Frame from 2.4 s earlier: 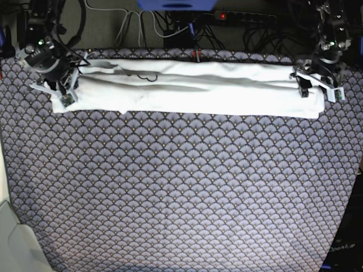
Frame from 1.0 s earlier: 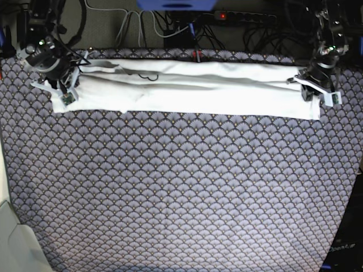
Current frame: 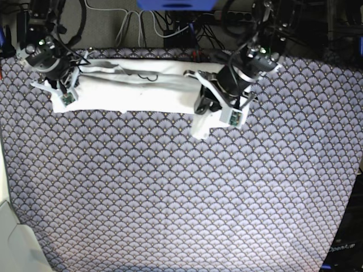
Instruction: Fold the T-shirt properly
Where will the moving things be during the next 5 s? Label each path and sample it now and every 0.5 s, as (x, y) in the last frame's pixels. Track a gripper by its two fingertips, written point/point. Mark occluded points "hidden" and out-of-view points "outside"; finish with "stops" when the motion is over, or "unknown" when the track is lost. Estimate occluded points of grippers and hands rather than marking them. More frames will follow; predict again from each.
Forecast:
robot's left gripper: (197, 111)/(194, 110) (180, 102)/(177, 101) (187, 104)/(166, 94) (187, 103)/(180, 100) (262, 106)/(242, 100) (265, 108)/(244, 102) (266, 108)/(245, 102) (266, 107)/(245, 101) (266, 107)/(245, 101) (269, 107)/(248, 102) (293, 96)/(274, 94)
robot's right gripper: (77, 83)/(76, 84) (77, 83)/(76, 84) (77, 83)/(76, 84) (77, 83)/(75, 84) (80, 79)/(67, 87) (64, 85)/(50, 91) (65, 91)/(46, 97) (71, 83)/(54, 88) (72, 85)/(55, 90) (67, 86)/(64, 87) (74, 93)/(71, 94)

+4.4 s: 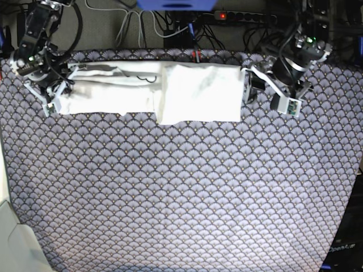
white T-shirt: (151, 91) (157, 91) (163, 92) (184, 95) (185, 94) (193, 95) (195, 94) stops
robot's left gripper: (266, 107)/(245, 101) (293, 101)/(273, 99) (292, 88)/(273, 87) (292, 86)/(274, 85) (293, 90)/(275, 90) (295, 95)/(276, 95) (300, 96)/(281, 97) (302, 101)/(283, 102) (302, 100)/(283, 100) (302, 90)/(283, 90) (304, 84)/(285, 84)
robot's right gripper: (69, 87)/(66, 88) (66, 94)/(63, 95) (94, 92)/(91, 93) (142, 107)/(139, 108) (180, 91)/(177, 93) (208, 92)/(206, 95) (210, 101)/(208, 103) (216, 102)/(214, 104) (246, 84)/(238, 95) (227, 102)/(217, 114) (223, 88)/(214, 98)

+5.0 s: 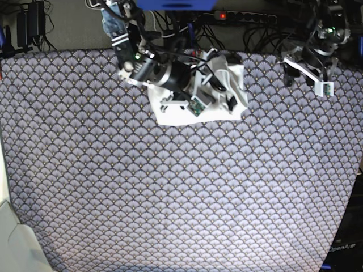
robot's left gripper: (304, 84)/(285, 84) (305, 79)/(286, 78) (304, 79)/(285, 79) (303, 79)/(284, 79) (301, 78)/(282, 78) (301, 77)/(282, 77) (295, 83)/(283, 83) (291, 89)/(283, 89) (284, 101)/(268, 102) (279, 108)/(265, 106) (268, 107)/(253, 105)
robot's right gripper: (223, 88)/(214, 98) (236, 102)/(227, 112) (236, 100)/(227, 109) (239, 86)/(230, 96) (250, 69)/(242, 78) (253, 83)/(244, 92) (220, 100)/(213, 107) (177, 103)/(172, 107) (178, 97)/(173, 100) stops

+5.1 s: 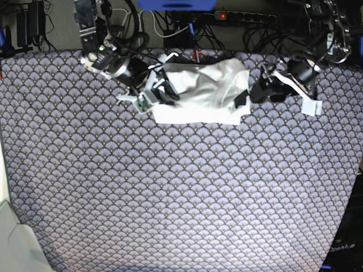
white T-shirt: (201, 93) (201, 93) (200, 94) (198, 97) (197, 101) (180, 107) (166, 112) (158, 113) (153, 113) (146, 116) (136, 118)
robot's left gripper: (269, 102)/(251, 100) (253, 111)/(234, 108) (249, 105)/(230, 105) (235, 102)/(218, 103) (226, 114)/(221, 114) (192, 126)/(187, 123) (155, 147)/(151, 141) (153, 140)/(149, 135) (153, 140)/(151, 134) (151, 149)/(148, 143) (125, 148)/(124, 142)
robot's right gripper: (178, 98)/(174, 101) (178, 98)/(174, 102) (178, 98)/(174, 102) (178, 101)/(173, 105) (178, 98)/(173, 101) (177, 90)/(172, 93) (172, 88)/(168, 91) (163, 87)/(159, 90) (150, 89)/(146, 92) (145, 94)/(141, 98) (106, 106)/(101, 109)

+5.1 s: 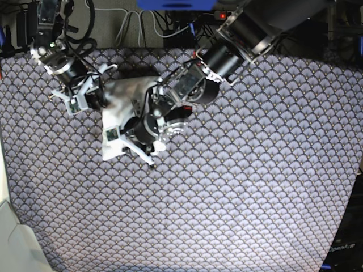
white T-shirt: (133, 117) (133, 121) (134, 123) (134, 124) stops
robot's left gripper: (125, 147)/(124, 141) (129, 160)/(124, 140) (159, 200)/(138, 167) (250, 165)/(221, 142) (290, 144)/(256, 126) (290, 124)/(256, 105) (313, 98)/(278, 83) (307, 97)/(272, 84) (302, 94)/(265, 81) (301, 75)/(266, 61) (296, 50)/(262, 36)
robot's right gripper: (107, 106)/(102, 108) (107, 106)/(102, 108) (108, 107)/(103, 109) (124, 123)/(118, 125) (126, 111)/(121, 113) (140, 145)/(136, 148) (141, 164)/(137, 166) (131, 170)/(127, 172) (99, 122)/(94, 125) (71, 61)/(66, 62) (75, 22)/(70, 23)

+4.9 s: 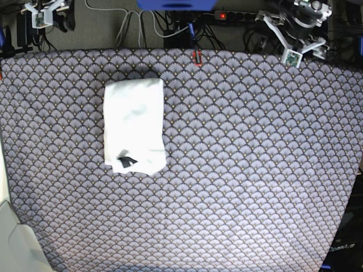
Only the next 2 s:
robot's left gripper: (297, 58)/(262, 44) (303, 21)/(272, 9) outside outside (257, 2)/(257, 2)
robot's right gripper: (74, 28)/(69, 29) (84, 1)/(80, 1) (91, 2)/(88, 2) (100, 3)/(97, 2) outside

